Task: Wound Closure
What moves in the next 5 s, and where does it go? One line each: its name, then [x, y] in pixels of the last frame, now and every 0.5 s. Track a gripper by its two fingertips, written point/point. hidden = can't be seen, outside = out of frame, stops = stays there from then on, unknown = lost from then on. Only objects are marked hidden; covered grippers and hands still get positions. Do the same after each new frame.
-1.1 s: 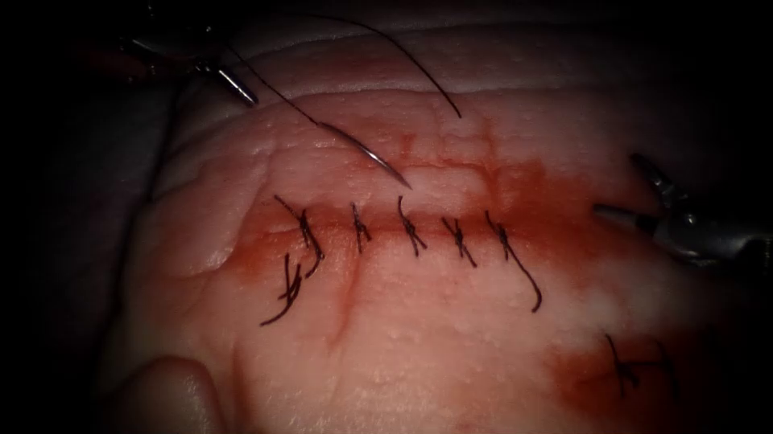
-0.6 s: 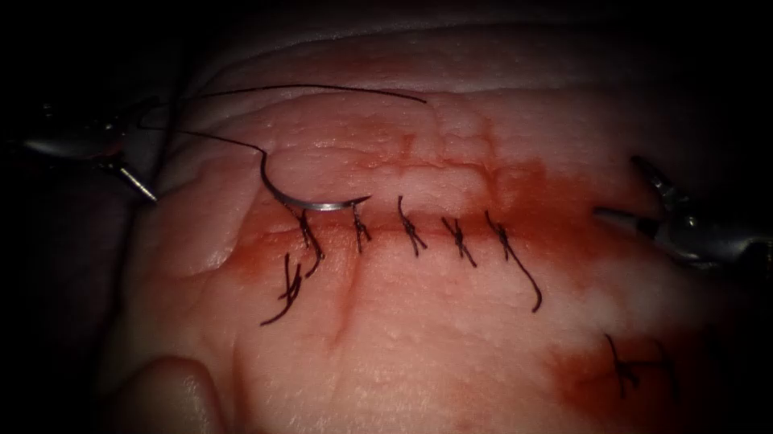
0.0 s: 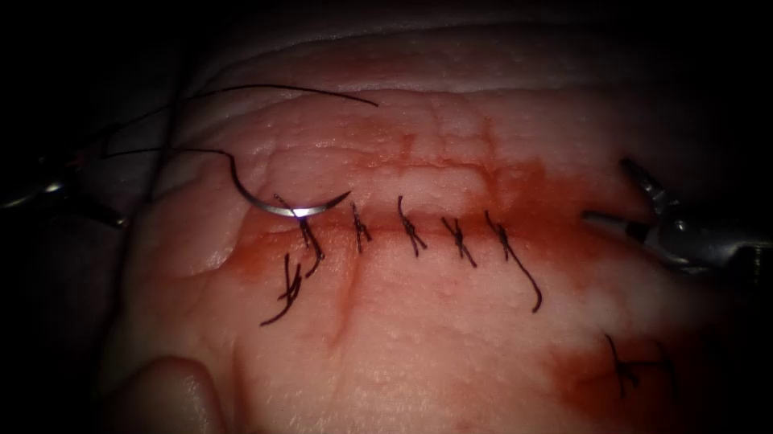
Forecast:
curved needle with black thread: [245, 148] [234, 225] stops
short black suture tail: [531, 285] [531, 285] [531, 285] [531, 285] [531, 285] [531, 285] [521, 285] [504, 265] [504, 276] [504, 278] [484, 300]
left gripper: [118, 127]/[123, 224] [106, 201]/[100, 365] [378, 229]/[403, 382] [523, 258]/[534, 360] [539, 281]/[539, 322] [547, 288]/[547, 322] [540, 287]/[540, 298] [507, 262]/[508, 272] [515, 277]/[515, 288] [515, 278]/[515, 289] [494, 303]/[494, 314]
right gripper: [624, 160]/[582, 216] [595, 175]/[554, 234] [609, 170]/[568, 229] [629, 181]/[588, 241] [628, 181]/[587, 241] [624, 178]/[583, 237] [614, 175]/[575, 234] [519, 225]/[506, 292] [475, 229]/[473, 287] [459, 217]/[463, 279] [469, 205]/[469, 270]

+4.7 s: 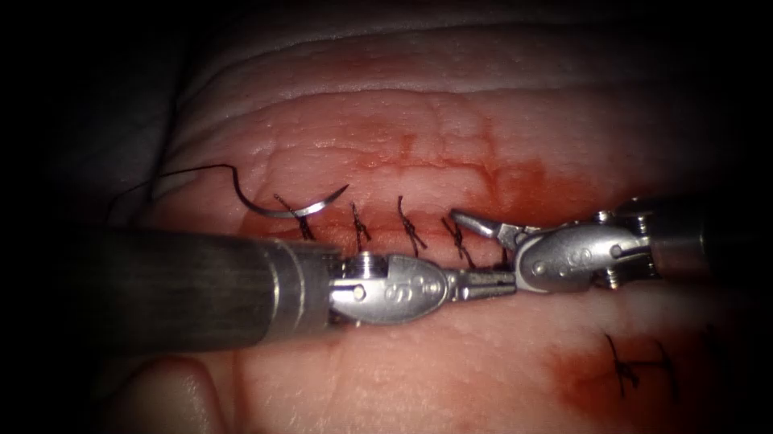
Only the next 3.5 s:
short black suture tail: [504, 278] [471, 314] [439, 350] [415, 359] [411, 340] stops
left gripper: [515, 278]/[515, 289] [480, 320]/[480, 331] [445, 361]/[445, 372] [422, 363]/[421, 412] [386, 347]/[374, 432] [335, 292]/[329, 383] [293, 200]/[294, 290] [282, 170]/[282, 255]
right gripper: [453, 212]/[459, 276] [480, 200]/[475, 266] [506, 187]/[491, 256] [541, 172]/[522, 245] [546, 171]/[528, 244] [546, 183]/[530, 251] [569, 186]/[557, 259] [586, 183]/[576, 263]

